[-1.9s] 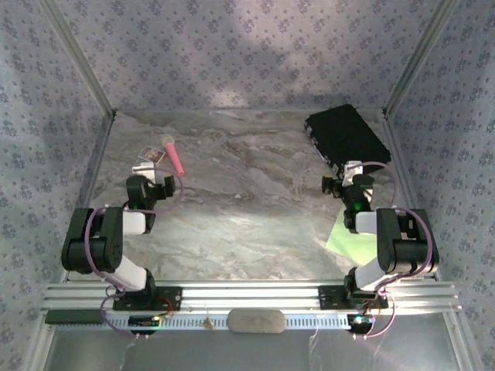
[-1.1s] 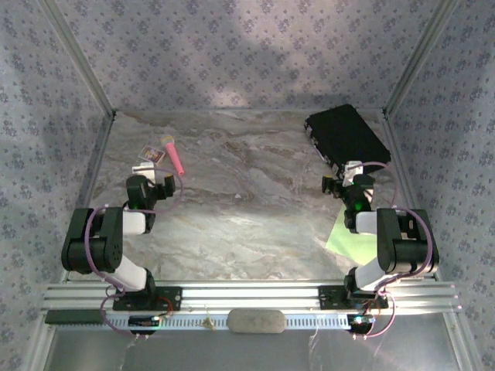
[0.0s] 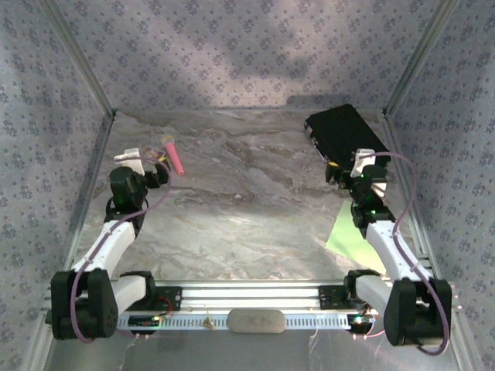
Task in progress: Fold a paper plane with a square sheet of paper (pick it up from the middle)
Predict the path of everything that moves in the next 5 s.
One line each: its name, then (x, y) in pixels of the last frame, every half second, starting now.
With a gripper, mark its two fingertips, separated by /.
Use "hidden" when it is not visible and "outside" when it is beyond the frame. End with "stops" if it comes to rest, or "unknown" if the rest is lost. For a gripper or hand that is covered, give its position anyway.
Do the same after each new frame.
light green square paper: (364, 237) (364, 237) (364, 237) (357, 232) (333, 226) (305, 221) (297, 221) (270, 217) (259, 216) (254, 216) (254, 216)
robot's left gripper: (134, 165)/(161, 160) (155, 177)/(173, 164) (218, 204)/(236, 203) (253, 208)/(273, 214) (232, 198)/(255, 205) (214, 197)/(237, 201) (218, 201)/(241, 204) (201, 199)/(226, 197) (200, 203)/(221, 198) (233, 200)/(253, 199) (241, 207)/(263, 209)
robot's right gripper: (333, 164)/(361, 166) (337, 194)/(356, 211) (337, 212)/(355, 232) (334, 216)/(352, 235) (302, 212)/(321, 229) (277, 202)/(297, 217) (290, 206)/(309, 220) (260, 202)/(275, 217) (246, 195)/(263, 208) (278, 188)/(296, 203) (292, 188)/(310, 205)

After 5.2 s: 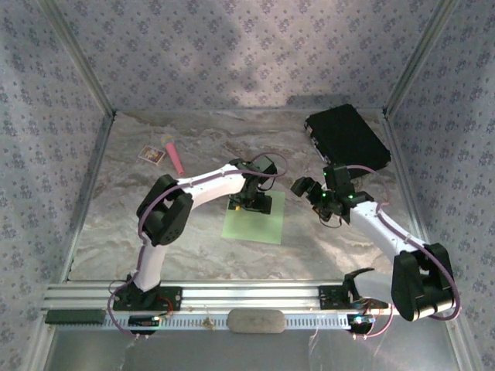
light green square paper: (254, 216) (254, 216) (253, 216) (251, 216) (249, 216) (249, 216) (249, 216) (248, 216) (248, 216) (256, 214) (266, 209)
robot's left gripper: (240, 209)/(263, 212) (237, 214)/(260, 216) (230, 217)/(253, 217) (234, 214)/(257, 213) (235, 213)/(259, 212) (235, 214)/(259, 213) (235, 214)/(259, 214) (235, 214)/(259, 214) (236, 215)/(257, 214) (246, 215)/(258, 215) (259, 204)/(268, 202)
robot's right gripper: (295, 190)/(312, 207) (296, 191)/(313, 208) (295, 192)/(312, 209) (292, 192)/(309, 210) (291, 194)/(308, 211) (291, 194)/(308, 211) (291, 194)/(308, 211) (291, 194)/(309, 211) (292, 196)/(309, 213) (296, 190)/(312, 204) (301, 184)/(316, 197)

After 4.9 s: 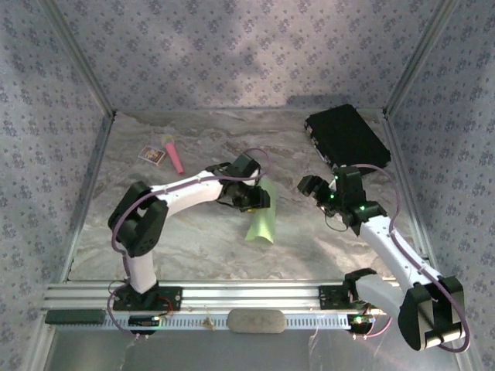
light green square paper: (263, 211) (272, 206) (269, 213) (266, 216) (264, 216) (261, 216) stops
robot's left gripper: (257, 209)/(267, 207) (263, 206)/(270, 202) (261, 211)/(268, 208) (255, 215)/(266, 210) (246, 212)/(259, 209) (243, 212)/(255, 210) stops
robot's right gripper: (300, 185)/(315, 199) (298, 179)/(311, 189) (280, 190)/(296, 196) (280, 195)/(297, 201) (278, 195)/(298, 203) (278, 196)/(296, 206) stops

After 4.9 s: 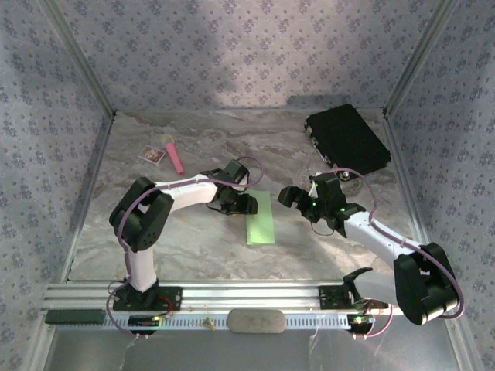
robot's right gripper: (280, 197)/(297, 208) (280, 197)/(297, 208) (280, 197)/(297, 208) (280, 197)/(298, 208) (280, 197)/(298, 208) (281, 197)/(298, 208) (280, 199)/(296, 209) (276, 208)/(282, 211) (273, 211)/(276, 212) (274, 212)/(275, 213) (265, 214)/(265, 214)

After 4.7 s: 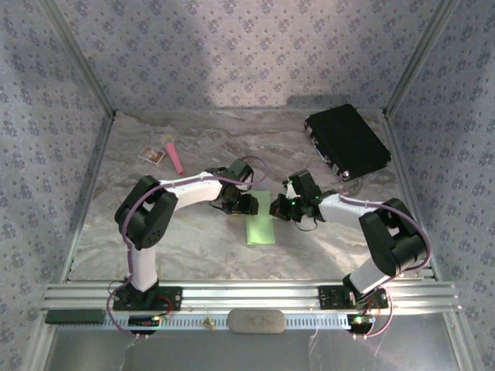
robot's left gripper: (240, 212)/(252, 213) (240, 212)/(252, 213) (240, 212)/(252, 213) (234, 193)/(244, 190) (252, 202)/(252, 202) (252, 209)/(253, 209) (247, 215)/(247, 215) (248, 206)/(248, 206) (247, 208)/(247, 208) (248, 201)/(248, 201) (246, 201)/(247, 201)

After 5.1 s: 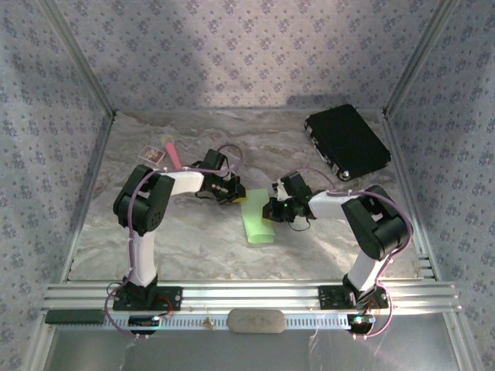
robot's left gripper: (245, 198)/(245, 198) (240, 189)/(240, 189) (242, 185)/(243, 185) (250, 210)/(251, 210) (251, 218)/(251, 218) (247, 222)/(247, 222) (248, 228)/(248, 228) (243, 230)/(243, 230) (249, 235)/(249, 235) (247, 239)/(247, 239) (250, 234)/(250, 234)

